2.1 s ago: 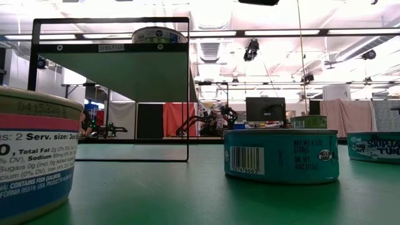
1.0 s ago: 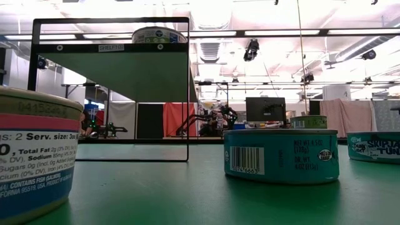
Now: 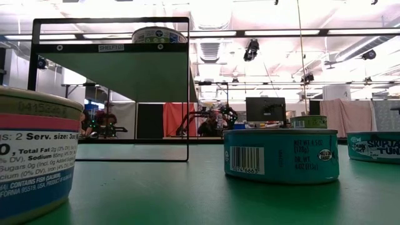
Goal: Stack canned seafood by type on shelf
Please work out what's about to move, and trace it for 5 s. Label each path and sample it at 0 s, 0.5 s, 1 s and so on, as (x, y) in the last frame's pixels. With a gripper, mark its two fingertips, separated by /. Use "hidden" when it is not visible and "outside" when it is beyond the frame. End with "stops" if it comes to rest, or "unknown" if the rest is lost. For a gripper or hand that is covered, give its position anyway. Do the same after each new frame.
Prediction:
white-labeled seafood can: hidden hidden hidden hidden hidden hidden hidden hidden (186, 3) (172, 8) (159, 13)
robot's right gripper: outside outside outside outside outside outside outside outside outside (170, 4)/outside (170, 5)/(170, 0)

